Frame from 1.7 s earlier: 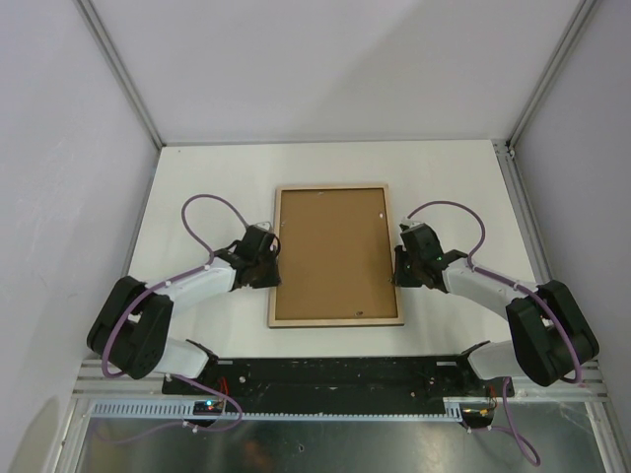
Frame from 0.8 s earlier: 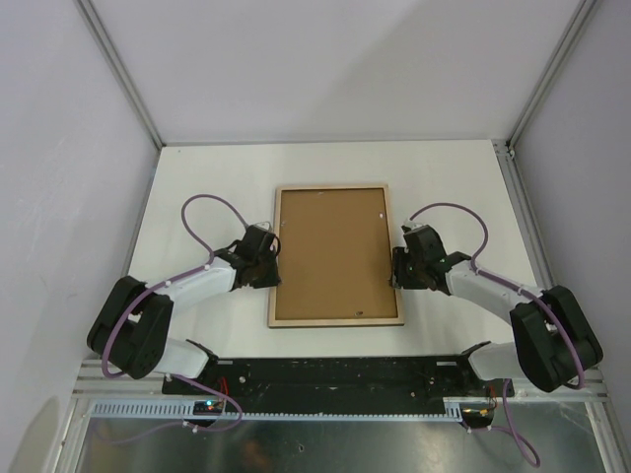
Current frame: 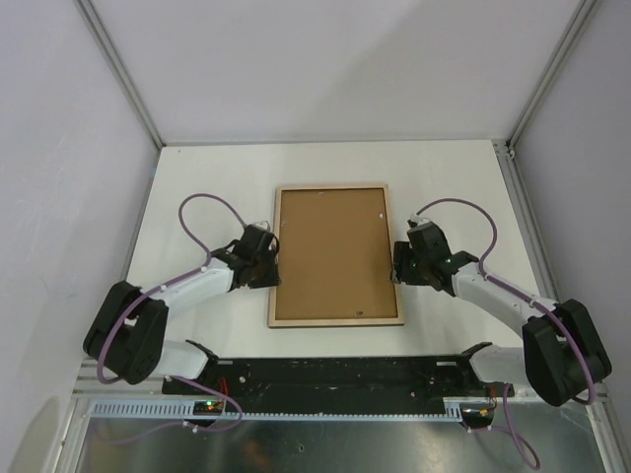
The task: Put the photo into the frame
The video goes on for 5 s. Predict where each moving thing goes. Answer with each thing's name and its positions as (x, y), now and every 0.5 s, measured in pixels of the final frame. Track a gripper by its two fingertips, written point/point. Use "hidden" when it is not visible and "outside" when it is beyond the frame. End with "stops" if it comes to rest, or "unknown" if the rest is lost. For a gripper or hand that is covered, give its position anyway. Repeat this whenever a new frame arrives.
robot's left gripper: (270, 282)/(279, 281) (268, 242)/(278, 239) (267, 231)/(275, 227) (268, 222)/(277, 218) (271, 219)/(279, 216) (270, 220)/(278, 217) (269, 215)/(279, 211) (268, 222)/(280, 217) (273, 224)/(285, 221) stops
robot's right gripper: (392, 277)/(411, 278) (392, 225)/(408, 228) (380, 214)/(396, 216) (381, 209)/(393, 210) (380, 210)/(393, 210) (381, 213)/(392, 214) (386, 213)/(390, 213) stops

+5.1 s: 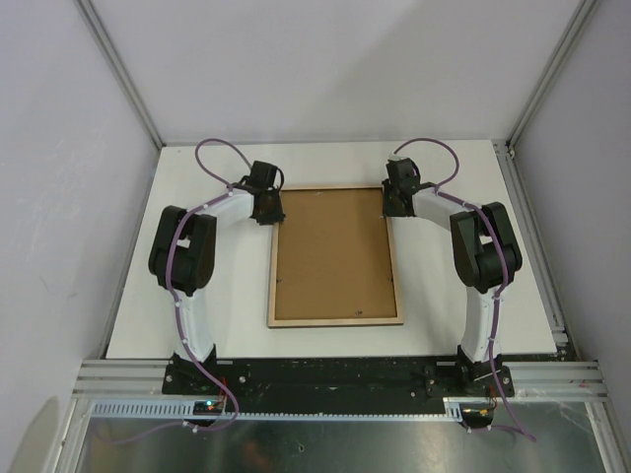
picture frame with landscape photo: (334, 255) (334, 255) (334, 255) (334, 254) (334, 254) (337, 252) (354, 247) (356, 243) (353, 239) (349, 236) (346, 247)
robot's left gripper: (276, 223)/(281, 222) (276, 223)/(281, 222) (273, 223)/(284, 221) (264, 223)/(280, 216) (263, 257)/(279, 245) (267, 275)/(282, 261) (275, 280)/(290, 265) (288, 289)/(301, 278) (294, 288)/(299, 283) (278, 262)/(283, 259) (278, 252)/(283, 251)
robot's right gripper: (386, 213)/(390, 213) (386, 213)/(390, 213) (386, 213)/(390, 214) (388, 213)/(392, 213) (388, 211)/(395, 212) (392, 209)/(396, 209) (427, 217)/(430, 219) (425, 222)/(428, 224) (422, 222)/(425, 224) (419, 213)/(435, 221) (415, 216)/(436, 223)

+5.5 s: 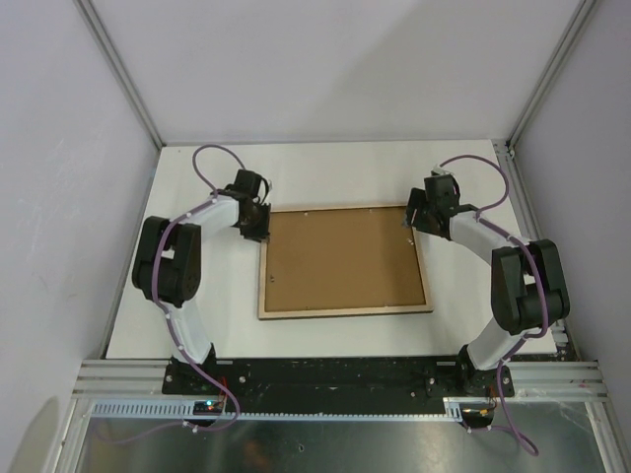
robot's left gripper: (263, 241)/(267, 241) (259, 235)/(262, 235) (259, 235)/(263, 235) (259, 235)/(263, 235) (259, 234)/(263, 235) (260, 234)/(263, 234) (260, 234)/(264, 234) (257, 236)/(271, 235) (252, 252)/(267, 250) (251, 256)/(266, 254) (247, 269)/(266, 267)
robot's right gripper: (407, 222)/(430, 228) (402, 237)/(425, 242) (401, 243)/(418, 245) (404, 241)/(417, 243) (408, 241)/(415, 242) stops

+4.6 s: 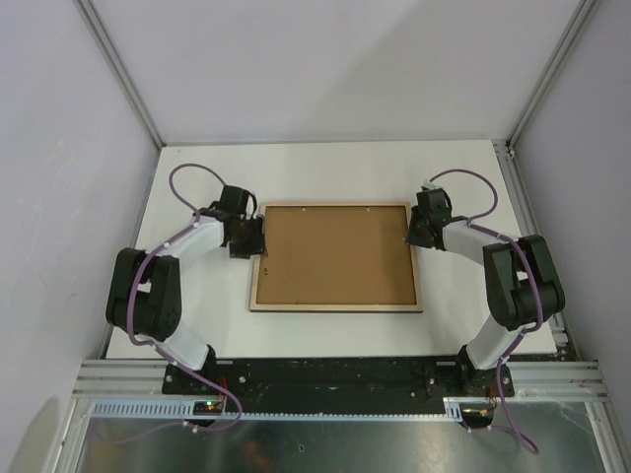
robot's left gripper: (251, 257)/(266, 255) (248, 270)/(267, 268) (255, 271)/(272, 269) (258, 270)/(268, 269) (260, 265)/(263, 264) (258, 264)/(264, 263) (254, 256)/(266, 254) (265, 248)/(280, 248) (296, 251)/(314, 258) (340, 275)/(358, 299) (358, 296)/(366, 327)
robot's right gripper: (410, 240)/(416, 241) (412, 239)/(418, 240) (412, 239)/(418, 240) (413, 239)/(418, 240) (414, 238)/(419, 239) (415, 238)/(419, 239) (410, 238)/(423, 242) (408, 246)/(420, 248) (415, 253)/(421, 254) (418, 255)/(423, 256) (424, 254)/(429, 255)

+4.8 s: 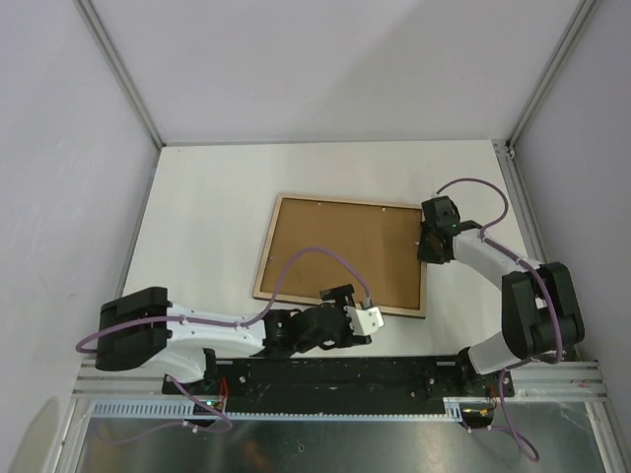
picture frame with landscape photo: (345, 254) (346, 253) (347, 251) (348, 248) (348, 244) (348, 238) (348, 225) (347, 208) (347, 189) (343, 175) (336, 172)
robot's left gripper: (350, 292)/(361, 323) (364, 299)/(369, 327) (365, 290)/(369, 311) (360, 284)/(362, 295) (359, 282)/(359, 286) (358, 272)/(358, 275) (358, 251)/(359, 255) (359, 225)/(359, 231) (363, 192)/(364, 199) (357, 172)/(358, 179) (347, 164)/(350, 171)
robot's right gripper: (423, 259)/(427, 259) (426, 253)/(430, 253) (426, 252)/(430, 252) (426, 251)/(430, 252) (426, 247)/(430, 248) (425, 226)/(452, 234) (438, 213)/(464, 223) (457, 200)/(483, 213) (468, 194)/(493, 209) stops

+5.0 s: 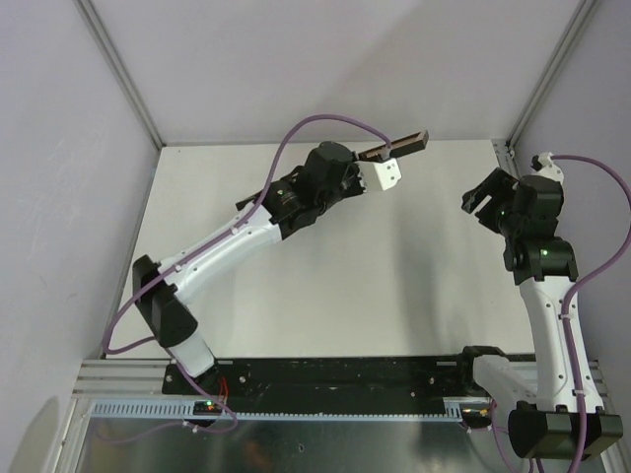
picture frame with landscape photo: (335, 171) (325, 165) (291, 166) (288, 172) (304, 206) (313, 230) (316, 243) (314, 250) stops
robot's left gripper: (346, 163)/(349, 170) (337, 153)/(341, 160) (291, 119)/(297, 123) (278, 114)/(282, 115) (300, 146)/(302, 145) (308, 178)/(310, 176) (308, 190)/(312, 184) (299, 199)/(310, 192) (282, 184)/(300, 182) (227, 211)/(235, 205) (217, 267)/(217, 267)
robot's right gripper: (467, 195)/(491, 210) (464, 196)/(488, 211) (463, 198)/(487, 212) (456, 198)/(479, 212) (446, 209)/(469, 221) (432, 218)/(454, 229) (425, 221)/(447, 231) (423, 226)/(445, 236) (418, 225)/(441, 235) (412, 221)/(416, 222) (412, 218)/(412, 218)

